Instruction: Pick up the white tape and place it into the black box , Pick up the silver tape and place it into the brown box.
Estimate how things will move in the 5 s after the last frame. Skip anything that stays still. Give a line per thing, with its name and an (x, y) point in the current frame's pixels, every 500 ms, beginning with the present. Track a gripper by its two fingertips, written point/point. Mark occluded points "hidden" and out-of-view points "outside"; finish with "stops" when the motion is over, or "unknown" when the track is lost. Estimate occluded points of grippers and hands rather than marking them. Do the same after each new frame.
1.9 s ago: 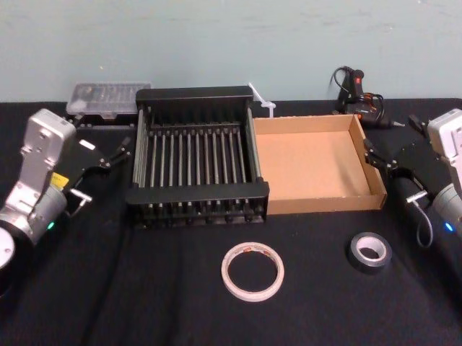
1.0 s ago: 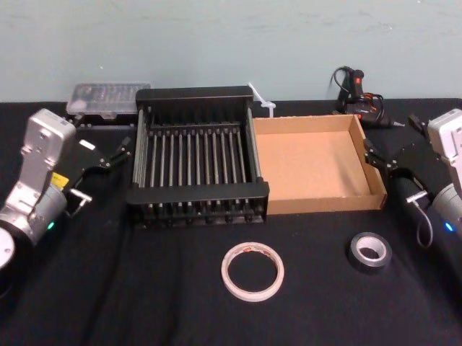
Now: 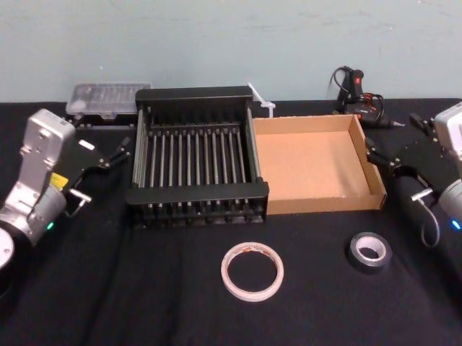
robot's right gripper: (370, 140)/(413, 119) (384, 144)/(427, 123) (385, 184)/(425, 161) (380, 216)/(417, 195) (377, 232)/(412, 212) (374, 240)/(409, 220) (372, 247)/(406, 227) (370, 246)/(403, 227) (370, 246)/(404, 227) (372, 244)/(400, 228) (381, 239)/(393, 233)

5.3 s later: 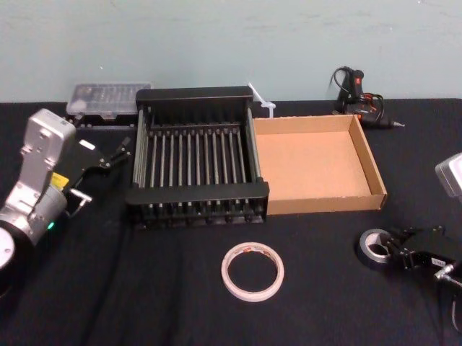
silver tape roll: (378, 249) (376, 237) (373, 206) (359, 179) (353, 172) (350, 179) (353, 174) stops
robot's right gripper: (385, 238)/(391, 235) (385, 235)/(391, 231) (381, 200)/(387, 197) (368, 167)/(374, 165) (367, 157)/(373, 154) (360, 159)/(377, 152) (351, 164)/(386, 150) (350, 164)/(387, 149) (341, 171)/(376, 153) (313, 206)/(344, 180) (290, 232)/(318, 202)

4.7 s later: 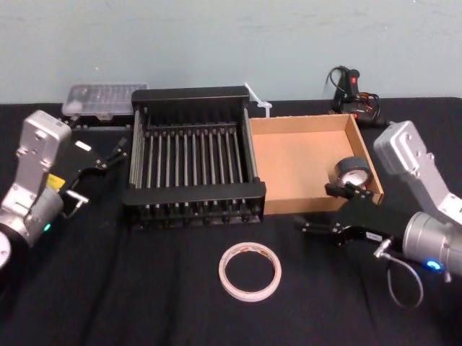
robot's right gripper: (302, 218)/(333, 190) (283, 238)/(311, 207) (271, 246)/(299, 215) (261, 255)/(289, 224) (257, 261)/(285, 230) (255, 266)/(281, 234) (253, 268)/(279, 237) (252, 269)/(279, 238) (252, 269)/(279, 238) (257, 262)/(273, 243) (265, 255)/(269, 251)

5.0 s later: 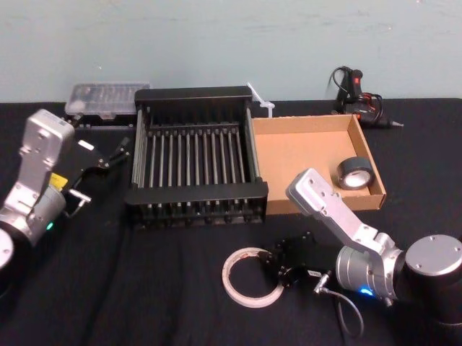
white tape roll: (253, 278) (251, 278) (251, 272) (274, 251) (301, 230) (315, 203) (304, 172) (277, 150) (245, 138) (233, 134) (227, 156)
robot's right gripper: (265, 255)/(269, 251) (266, 255)/(269, 251) (266, 250)/(269, 246) (279, 231)/(283, 228) (322, 213)/(326, 210) (341, 187)/(345, 184) (332, 156)/(337, 153) (298, 135)/(302, 133) (260, 122)/(264, 119) (250, 117)/(254, 115) (249, 118)/(256, 114)

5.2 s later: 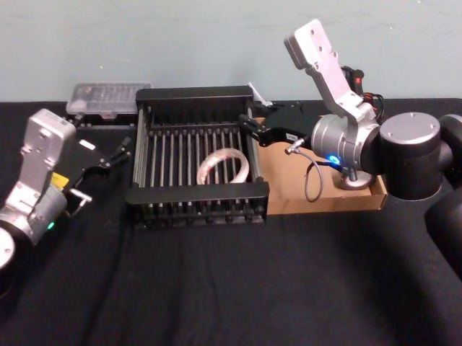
white tape roll: (223, 172) (222, 185) stops
robot's right gripper: (246, 119)/(257, 112) (237, 124)/(265, 107) (239, 124)/(273, 103) (289, 97)/(329, 77) (325, 119)/(369, 99) (338, 132)/(383, 113) stops

